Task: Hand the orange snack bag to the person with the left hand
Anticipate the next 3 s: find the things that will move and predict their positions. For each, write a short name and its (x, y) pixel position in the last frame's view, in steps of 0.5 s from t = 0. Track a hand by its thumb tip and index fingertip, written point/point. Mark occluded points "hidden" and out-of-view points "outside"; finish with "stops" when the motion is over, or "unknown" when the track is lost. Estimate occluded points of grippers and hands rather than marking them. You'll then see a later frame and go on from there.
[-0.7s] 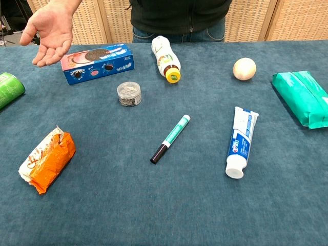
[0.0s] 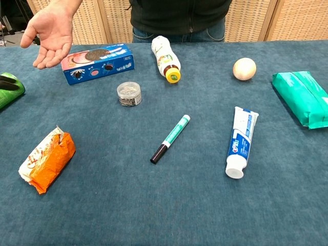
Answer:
orange snack bag: (48, 160) (48, 160) (48, 154) (14, 60) (26, 15) (42, 29) (42, 30)
five-fingered robot hand: (0, 133)/(19, 88) (36, 172)/(84, 121) (47, 169)/(67, 144) (23, 78)/(28, 49) (31, 28)/(37, 5) (42, 23)/(46, 0) outside
human hand: (23, 46)/(35, 66) (22, 47)/(34, 66) (24, 48)/(36, 67) (24, 48)/(37, 67) (21, 45)/(32, 63) (18, 42)/(24, 57) (17, 42)/(24, 57)

